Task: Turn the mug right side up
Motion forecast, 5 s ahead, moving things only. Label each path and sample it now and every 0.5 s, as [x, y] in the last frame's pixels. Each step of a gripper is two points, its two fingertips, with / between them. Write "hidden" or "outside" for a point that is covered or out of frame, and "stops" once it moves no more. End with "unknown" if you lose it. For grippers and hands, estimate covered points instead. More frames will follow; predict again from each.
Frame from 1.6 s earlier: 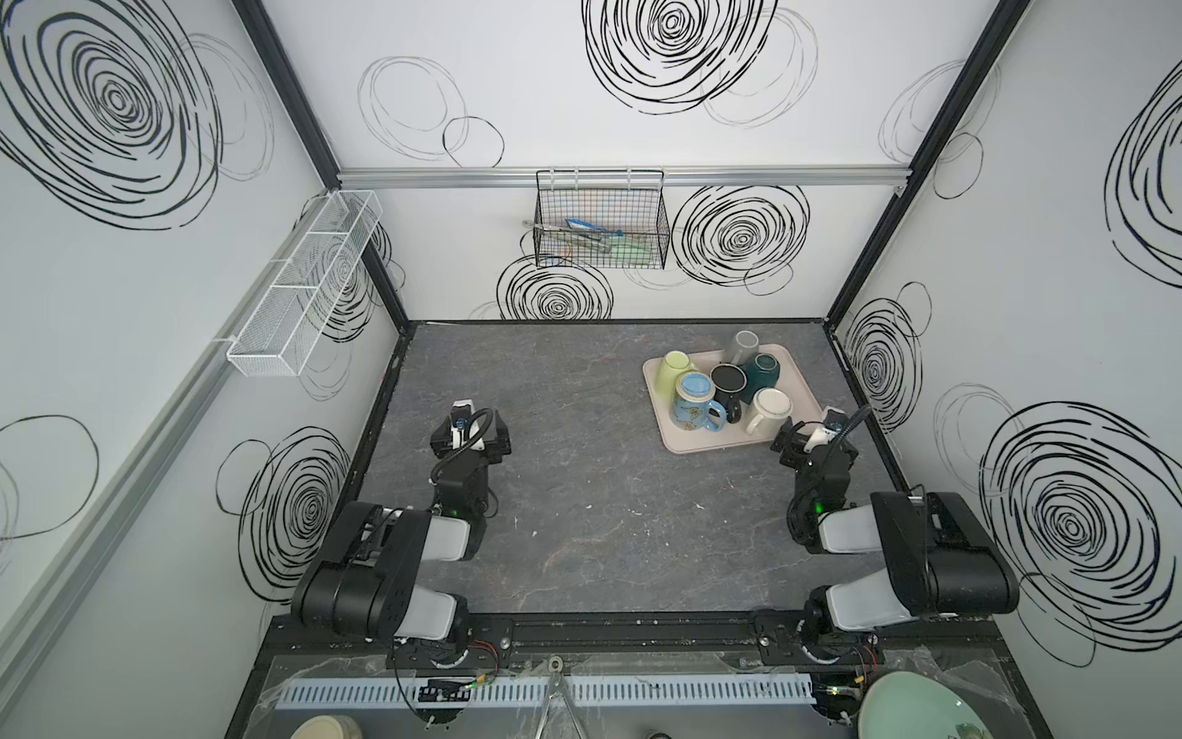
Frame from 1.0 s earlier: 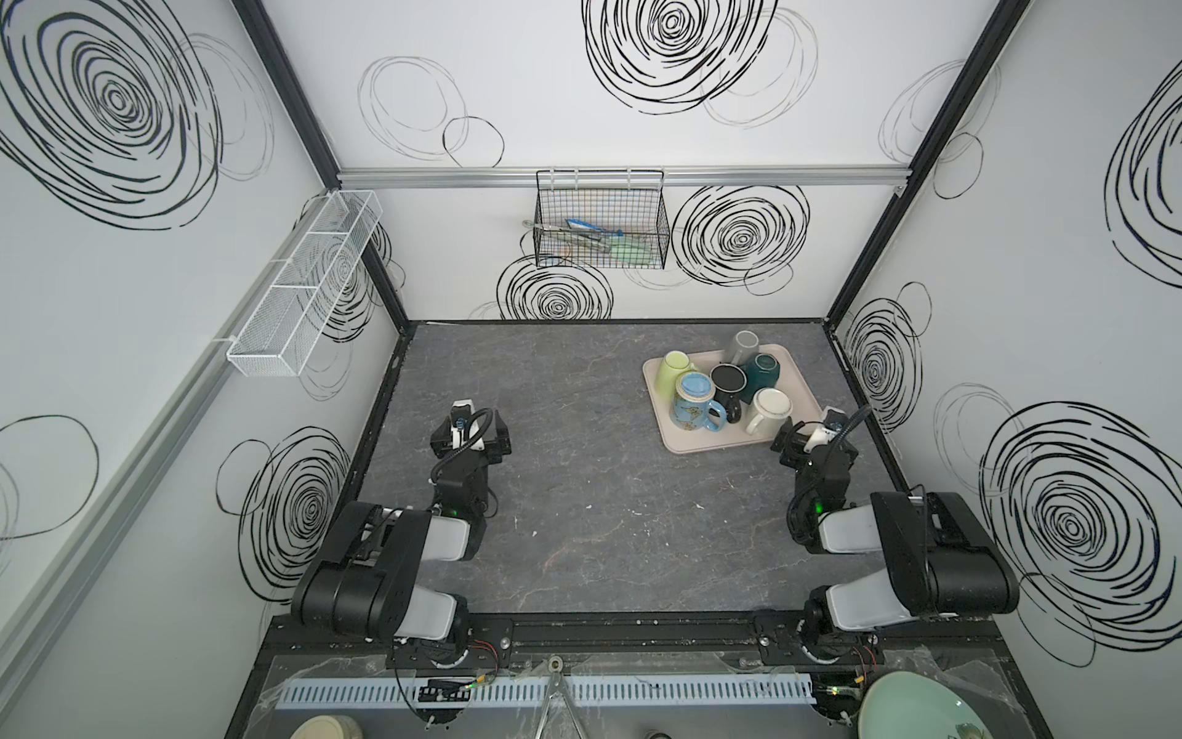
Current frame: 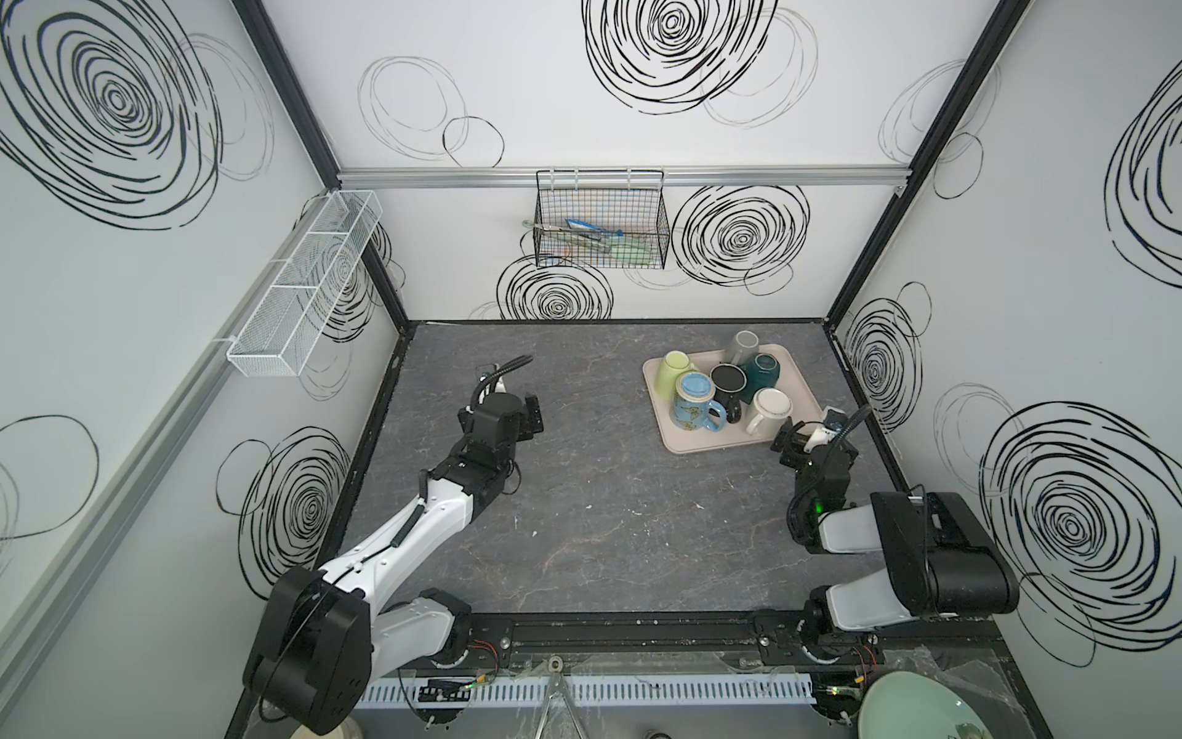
left gripper: [471, 403]/[532, 397] [487, 426]/[548, 424] [503, 450]/[564, 451] [507, 455]/[568, 456] [508, 457]/[571, 459] [509, 459]/[571, 461] [511, 460]/[573, 463] stops
right gripper: [785, 421]/[837, 434] [787, 420]/[838, 433] [788, 418]/[840, 432] [779, 393]/[832, 406] [741, 402]/[787, 406] [710, 412]/[749, 408] [703, 415]/[738, 406] [700, 415]/[731, 406] [702, 414]/[729, 407] [698, 415]/[724, 408] [694, 416]/[718, 409]

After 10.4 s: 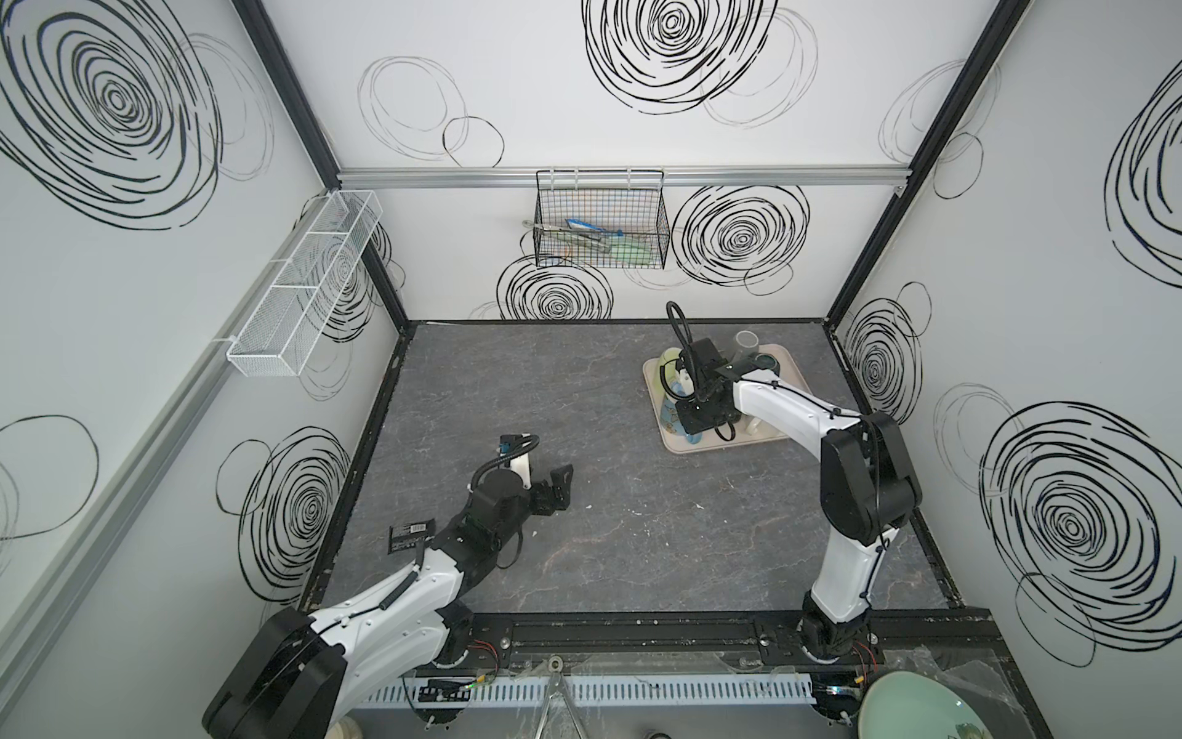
blue butterfly mug: [680, 405] [680, 405] [676, 405] [673, 405] [670, 403] [670, 396] [669, 392] [666, 388] [668, 386] [666, 383] [657, 388]
left gripper: [510, 462]/[573, 466] [510, 462]/[573, 466] [522, 459]/[582, 465] [534, 457]/[592, 464] [546, 455]/[602, 465] [561, 459]/[613, 471] [573, 454]/[622, 467] [593, 451]/[635, 459] [612, 445]/[645, 446] [620, 435]/[648, 431] [632, 427]/[650, 419]
right gripper: [685, 429]/[698, 425] [685, 430]/[694, 427] [681, 431]/[689, 426] [677, 432]/[684, 425] [674, 431]/[679, 424] [671, 427]/[677, 419] [669, 423]/[674, 416] [665, 419]/[671, 413] [667, 415]/[672, 410] [664, 412]/[670, 407] [655, 419]/[661, 414]

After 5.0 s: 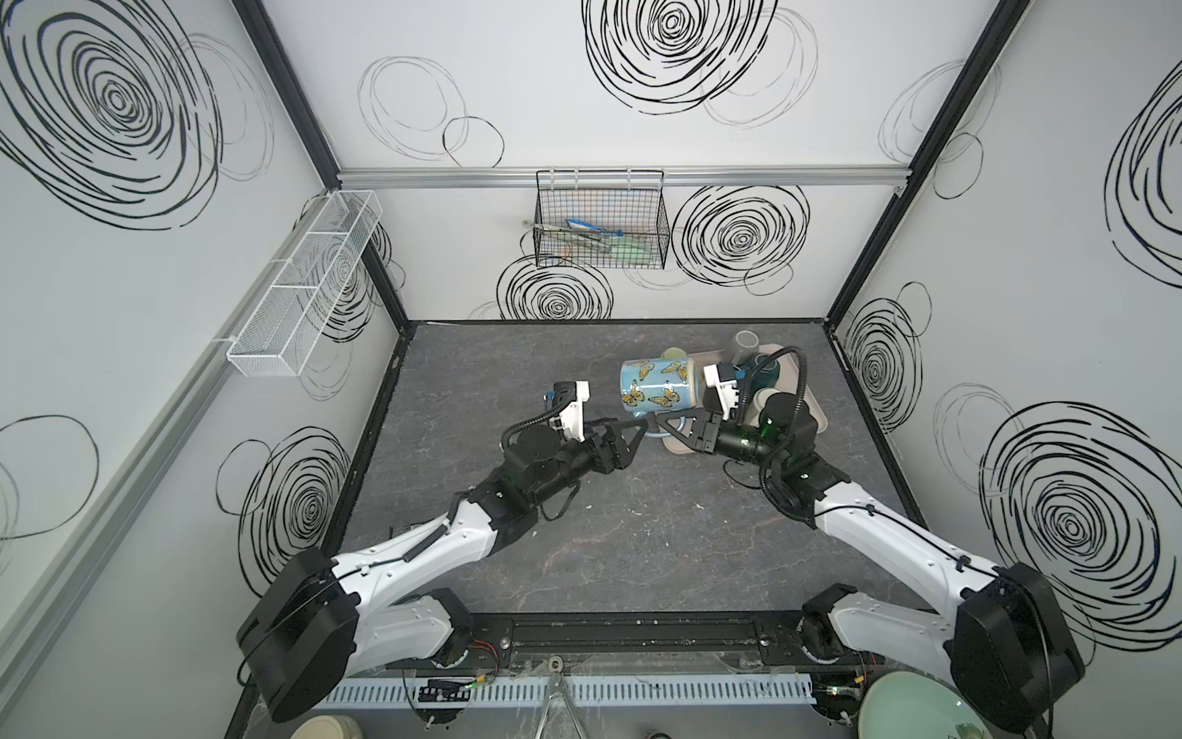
blue butterfly mug: [658, 388] [650, 388] [644, 389] [641, 388] [638, 391] [635, 394] [631, 394] [615, 394] [577, 389] [533, 384] hidden
left gripper: [632, 427]/[650, 419] [633, 425]/[649, 416] [632, 426]/[646, 417] [630, 425]/[642, 416] [630, 427]/[639, 419] [629, 429]/[636, 422] [622, 428]/[628, 422] [608, 423]/[614, 417] [573, 415]/[581, 412] [532, 405]/[539, 405] [505, 401]/[512, 401]
right gripper: [656, 419]/[661, 414] [650, 421]/[655, 415] [646, 423]/[651, 417] [642, 423]/[647, 418] [638, 425]/[644, 419] [634, 428]/[640, 421] [629, 432]/[638, 420] [638, 430]/[652, 418] [662, 432]/[681, 423] [682, 457]/[702, 445] [691, 469]/[711, 458]

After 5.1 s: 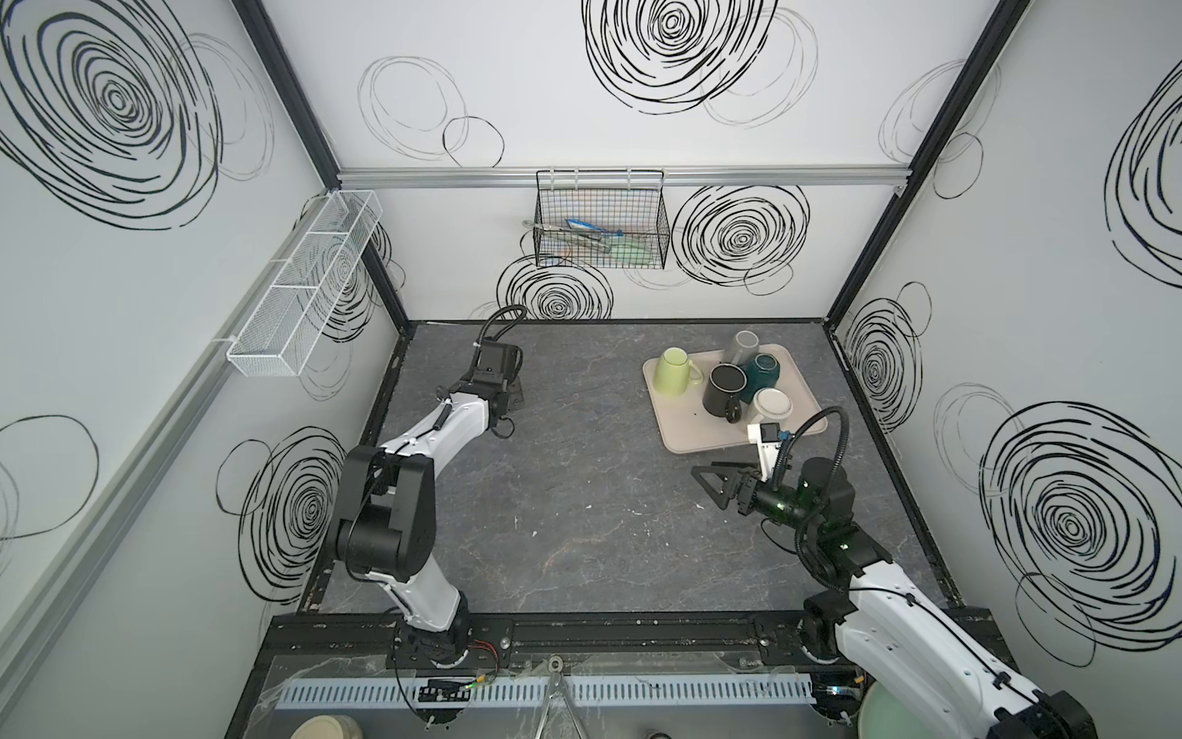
left gripper: [499, 401]/[506, 401] [491, 403]/[500, 403] [474, 396]/[524, 394] [496, 413]/[555, 414] [547, 463]/[601, 471] [563, 475]/[615, 484] [554, 473]/[607, 486] stops
right gripper: [693, 471]/[713, 460] [691, 477]/[713, 467] [698, 471]/[722, 462] [718, 449]/[749, 444] [742, 427]/[778, 423] [749, 421]/[786, 418] [747, 423]/[784, 422] [755, 416]/[790, 419] stops

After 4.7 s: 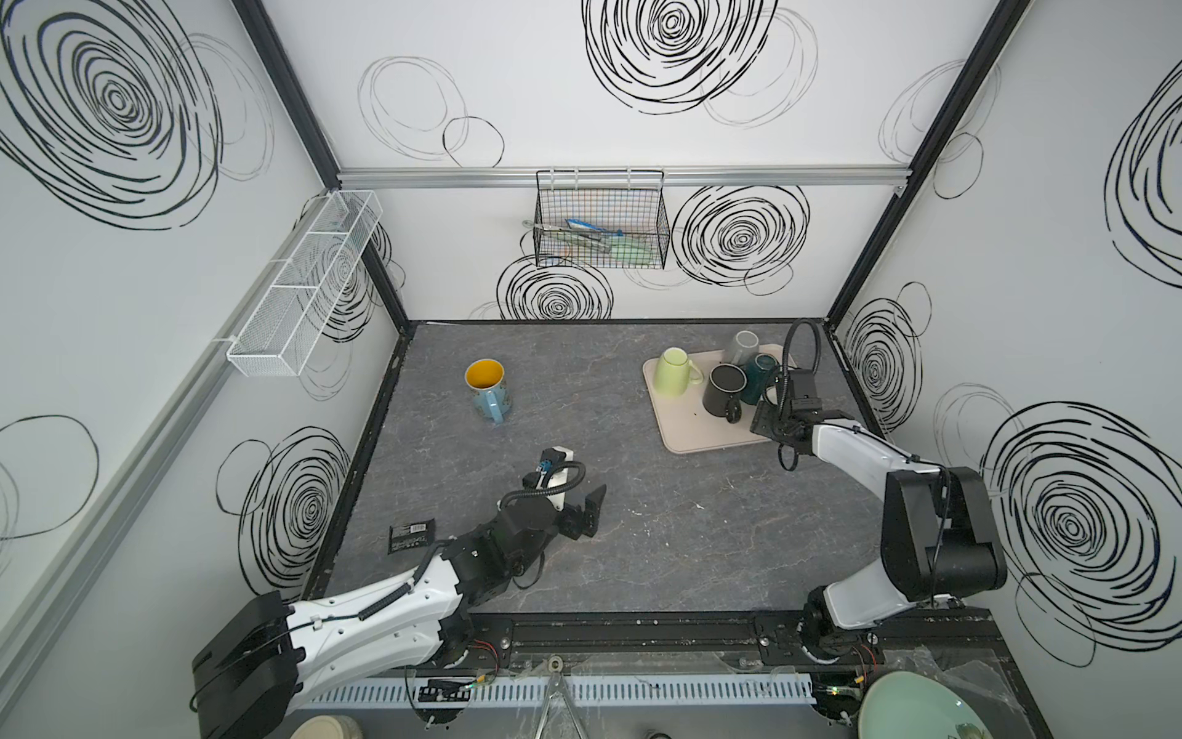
white mug: [776, 405] [781, 402] [786, 400] [788, 398] [789, 397] [789, 397] [789, 396] [789, 395] [793, 389] [773, 392] [746, 397]
right gripper: [755, 416]/[787, 418] [763, 417]/[792, 419] [768, 416]/[796, 418] [770, 413]/[796, 415] [772, 412]/[794, 414] [772, 412]/[791, 414] [773, 411]/[786, 413] [775, 410]/[785, 412] [779, 406]/[788, 408] [764, 411]/[772, 410] [745, 418]/[751, 414]

